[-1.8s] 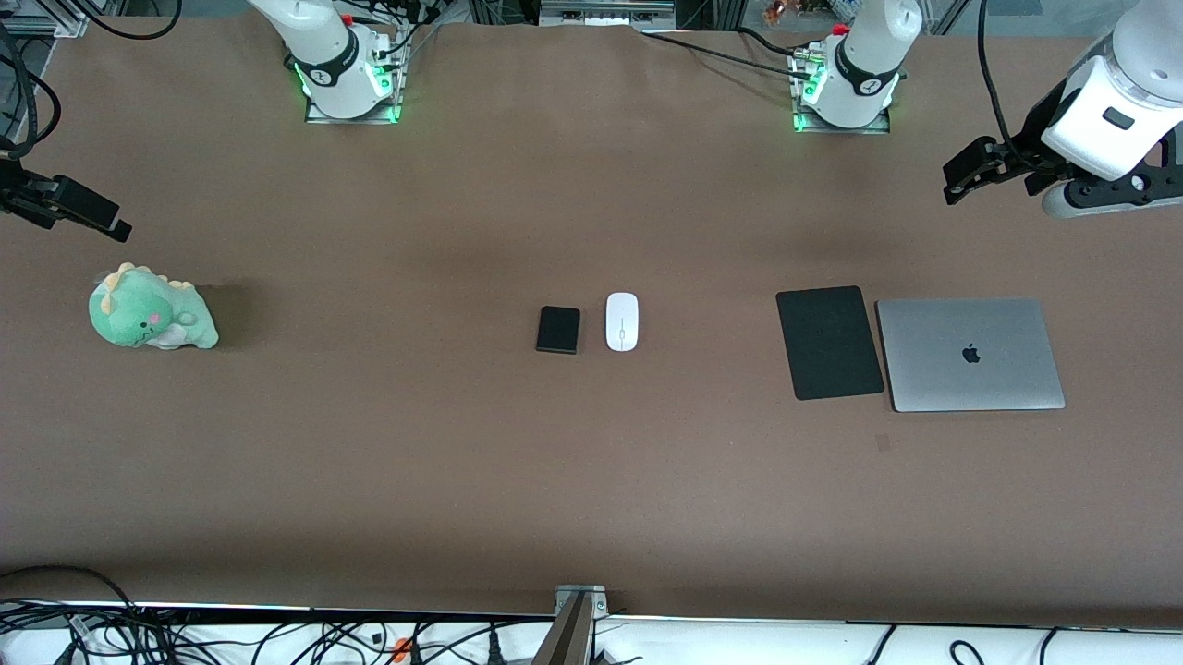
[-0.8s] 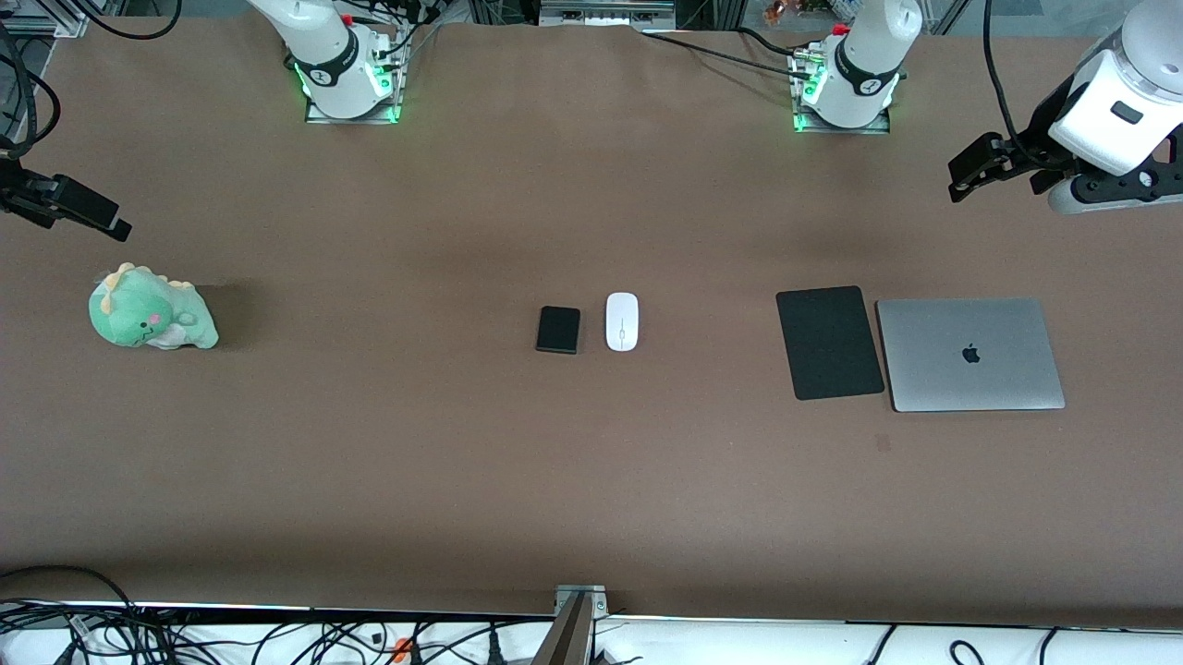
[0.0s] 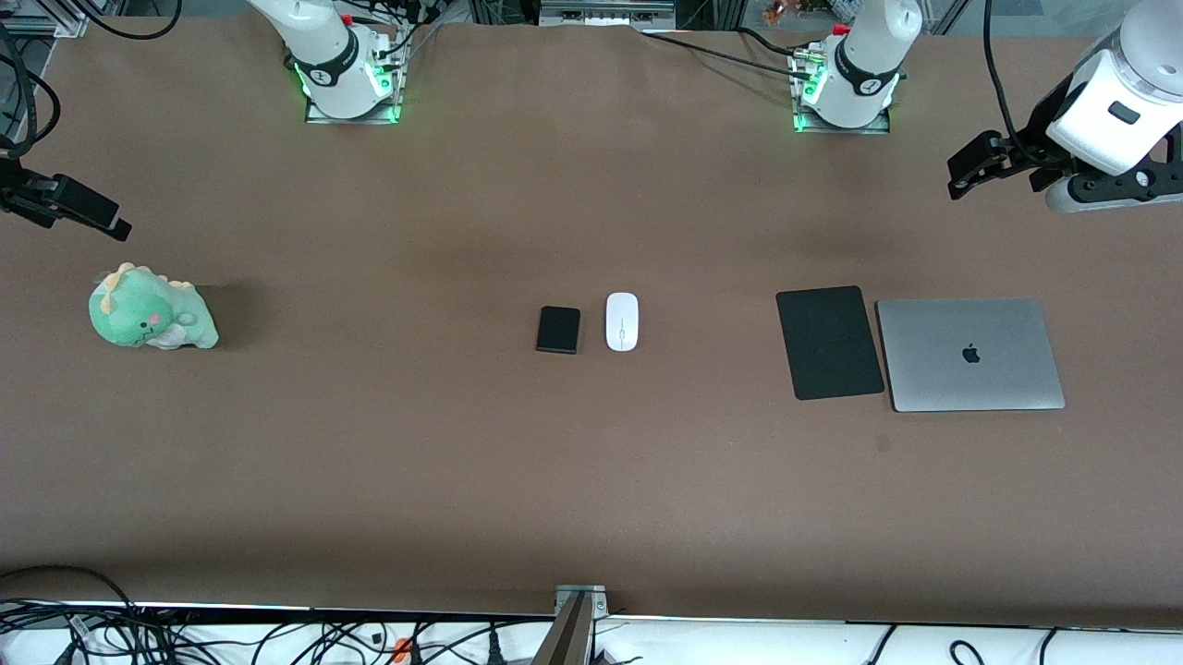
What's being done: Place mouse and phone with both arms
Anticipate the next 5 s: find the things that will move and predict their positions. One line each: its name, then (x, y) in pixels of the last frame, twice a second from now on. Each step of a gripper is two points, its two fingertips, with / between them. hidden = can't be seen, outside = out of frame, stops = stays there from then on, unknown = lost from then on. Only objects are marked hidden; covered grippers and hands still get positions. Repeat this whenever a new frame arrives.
robot's left gripper: (953, 191)/(1029, 184) (953, 191)/(1029, 183) (953, 191)/(1029, 183) (953, 191)/(1028, 183) (934, 196)/(1008, 189) (877, 222)/(946, 218) (793, 261)/(855, 253) (704, 286)/(762, 277) (655, 297)/(709, 288) (616, 309)/(666, 305) (593, 305)/(640, 304)
robot's right gripper: (56, 221)/(124, 234) (56, 221)/(124, 234) (57, 221)/(124, 233) (57, 221)/(124, 233) (57, 221)/(124, 233) (57, 221)/(124, 233) (57, 221)/(124, 233) (82, 237)/(147, 248) (118, 260)/(182, 269) (157, 280)/(219, 287) (196, 299)/(256, 304)

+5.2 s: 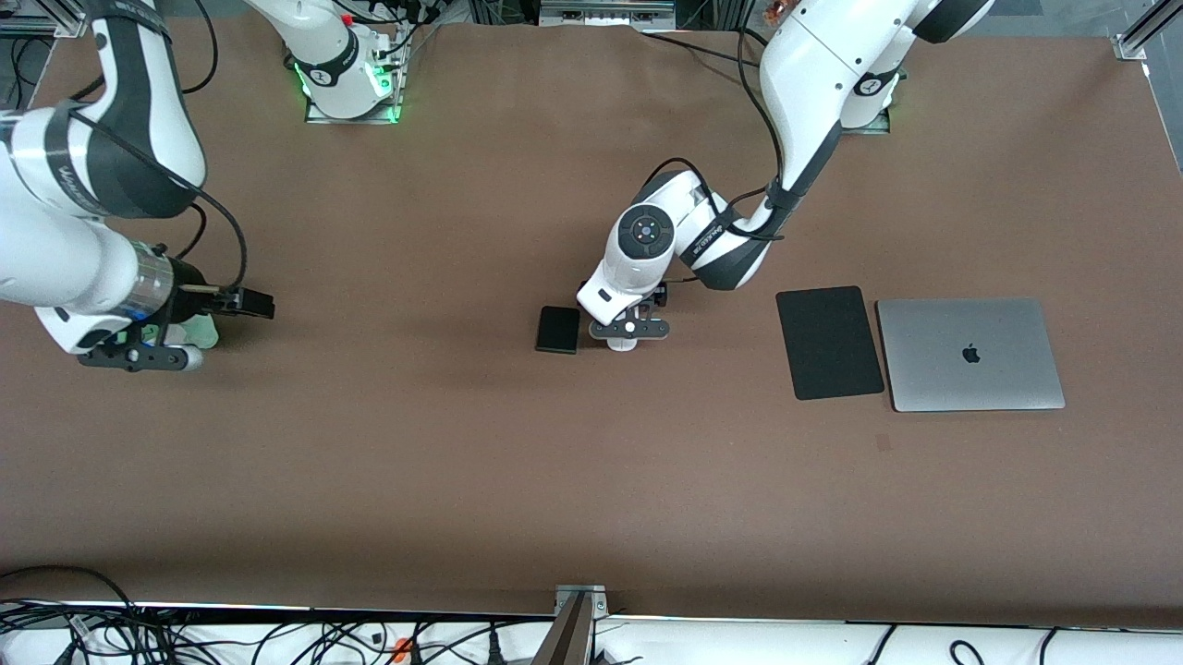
white computer mouse: (623, 321) (623, 321) (623, 321) (630, 328) hidden hidden (821, 344) (834, 347) stops
robot's left gripper: (594, 305)/(641, 305) (599, 307)/(645, 309) (600, 308)/(645, 309) (612, 316)/(642, 316) (659, 337)/(690, 336) (706, 333)/(737, 330) (788, 327)/(819, 325) (817, 332)/(848, 329) (813, 341)/(844, 337) (813, 347)/(859, 341) (858, 343)/(913, 334)
robot's right gripper: (209, 309)/(268, 312) (231, 323)/(289, 324) (245, 336)/(301, 336) (285, 330)/(340, 340) (312, 338)/(366, 350) (374, 343)/(427, 354) (465, 334)/(517, 339) (523, 332)/(571, 338) (527, 339)/(574, 345) (528, 341)/(574, 348) (540, 336)/(586, 341)

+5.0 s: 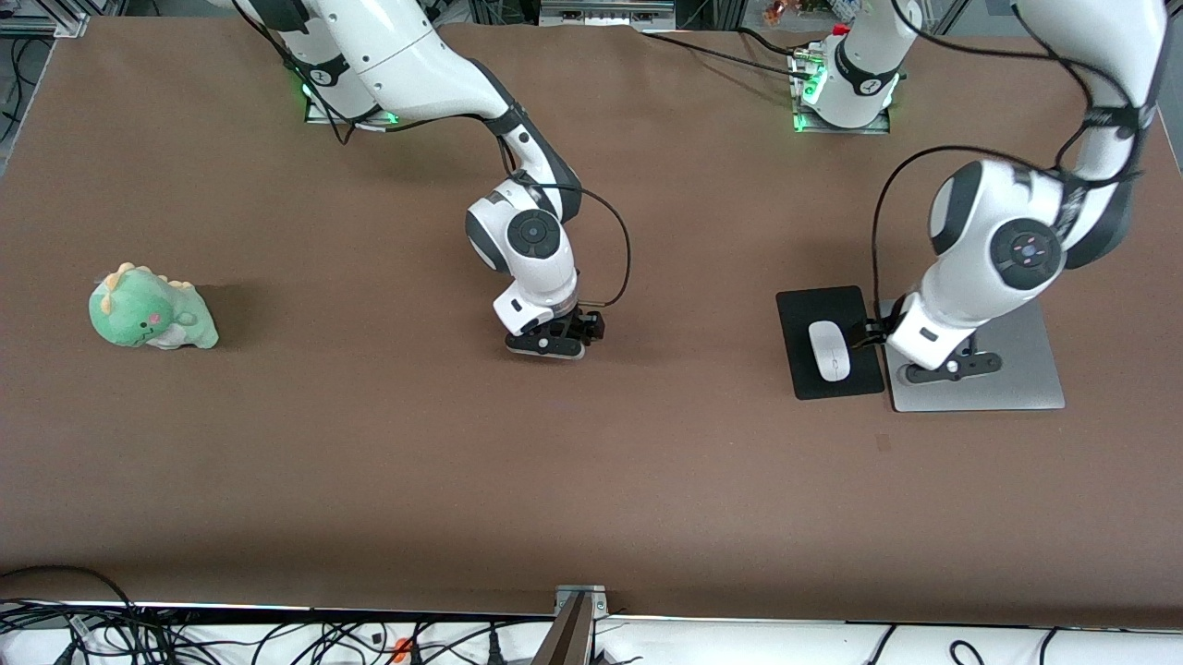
small black phone: (558, 329) (558, 329) hidden (364, 384) (329, 371) (297, 356) (283, 346) (272, 338) stops
robot's left gripper: (859, 343)/(913, 334) (919, 313)/(986, 301) (939, 258)/(1013, 250) (953, 242)/(1028, 236) stops
robot's right gripper: (540, 336)/(586, 341) (543, 338)/(582, 342) (499, 346)/(540, 350) (377, 387)/(422, 384) (307, 382)/(349, 384) (268, 349)/(306, 353) (248, 340)/(286, 345) (249, 344)/(290, 349) (232, 349)/(280, 353) (178, 347)/(233, 349) (114, 290)/(176, 289)

